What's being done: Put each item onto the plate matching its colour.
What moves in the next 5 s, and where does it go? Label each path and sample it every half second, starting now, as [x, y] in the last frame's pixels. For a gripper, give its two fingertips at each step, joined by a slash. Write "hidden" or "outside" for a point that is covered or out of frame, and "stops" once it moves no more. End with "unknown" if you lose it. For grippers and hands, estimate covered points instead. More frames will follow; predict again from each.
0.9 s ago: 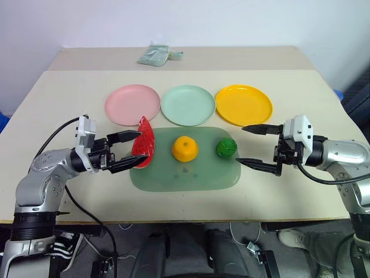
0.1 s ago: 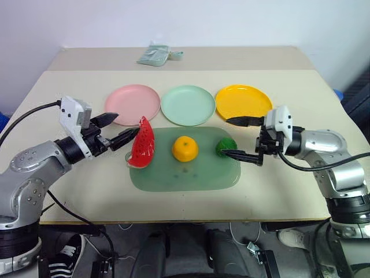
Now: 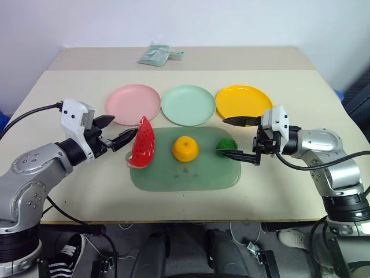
red watermelon slice: [142, 145] [142, 145] [142, 145] [145, 144] [140, 111] [127, 95] [127, 94] [129, 96] stops
left gripper: [115, 116]/[138, 129] [117, 129]/[142, 137] [134, 134]/[153, 140] [139, 135]/[149, 137] [132, 105]/[142, 106] [119, 89]/[127, 89] [121, 73]/[137, 78] [130, 75]/[150, 90] [135, 115]/[145, 138] [128, 132]/[136, 158] [125, 137]/[133, 166]
right gripper: [222, 120]/[216, 151] [213, 118]/[210, 151] [212, 118]/[208, 152] [214, 119]/[208, 152] [213, 114]/[206, 146] [217, 93]/[203, 123] [218, 93]/[204, 121] [216, 99]/[204, 128] [202, 105]/[192, 135] [191, 120]/[180, 145] [185, 133]/[174, 155]

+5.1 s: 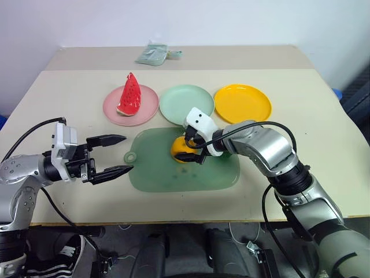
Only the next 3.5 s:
orange: [184, 149] [198, 124] [225, 89] [236, 101] [241, 108] [242, 108] hidden [240, 107]
green lime: [225, 148] [226, 148] [226, 148] [224, 147] [224, 148] [222, 142] [191, 103] [193, 112]
left gripper: [127, 137]/[134, 166] [129, 130]/[140, 157] [134, 122]/[146, 146] [134, 124]/[144, 148] [134, 126]/[142, 151] [135, 123]/[144, 147] [125, 106]/[142, 126] [119, 118]/[138, 135]
right gripper: [184, 134]/[174, 156] [199, 112]/[188, 129] [222, 80]/[210, 95] [222, 95]/[210, 115] [218, 127]/[211, 151] [217, 131]/[209, 150] [188, 91]/[177, 108] [186, 104]/[177, 112]

